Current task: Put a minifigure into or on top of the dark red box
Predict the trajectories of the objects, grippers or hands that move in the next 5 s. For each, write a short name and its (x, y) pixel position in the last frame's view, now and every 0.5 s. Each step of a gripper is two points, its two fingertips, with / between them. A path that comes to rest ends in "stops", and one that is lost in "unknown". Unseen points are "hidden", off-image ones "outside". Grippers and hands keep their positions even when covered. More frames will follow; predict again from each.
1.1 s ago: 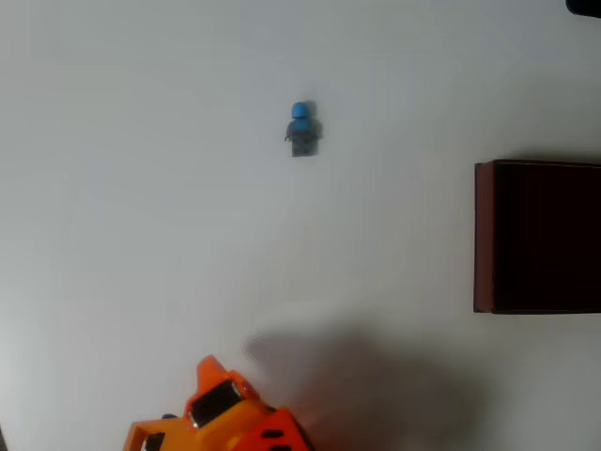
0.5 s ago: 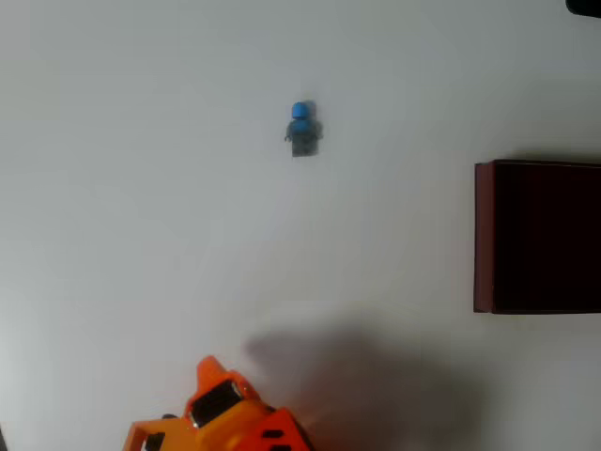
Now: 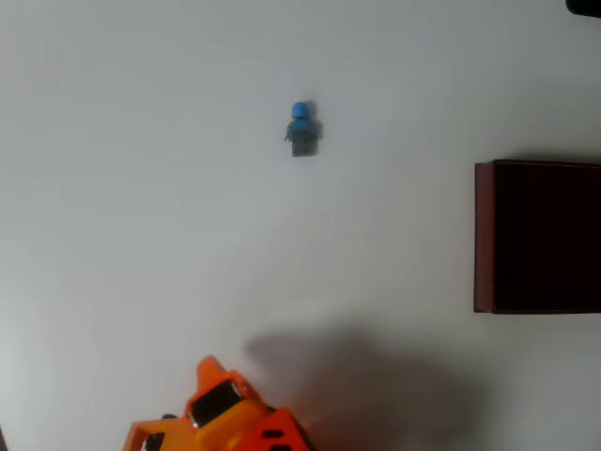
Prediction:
orange robot gripper: (209, 357)/(204, 367) (193, 335)/(197, 366) (230, 293)/(213, 318) (277, 249)/(245, 260) (310, 205)/(272, 209) (330, 172)/(290, 174) (327, 150)/(287, 150) (323, 138)/(288, 138) (319, 134)/(290, 134) (315, 130)/(292, 131) (306, 109)/(285, 115)

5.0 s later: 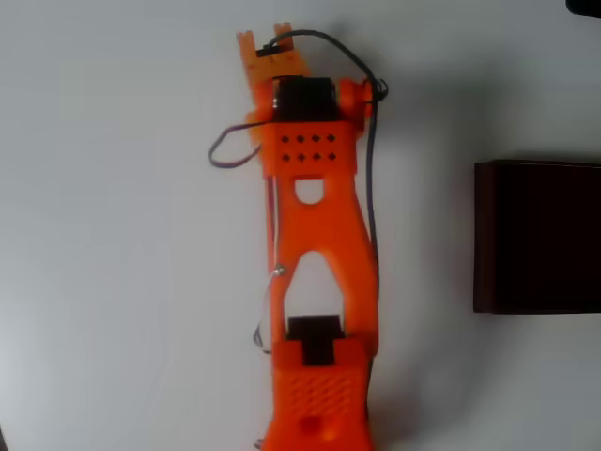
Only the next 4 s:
orange robot gripper: (306, 109)/(285, 115) (466, 133)/(446, 143) (557, 205)/(533, 219) (567, 233)/(537, 253) (492, 255)/(466, 277) (377, 289)/(361, 311) (262, 322)/(256, 344) (215, 349)/(211, 364) (197, 365)/(193, 375)

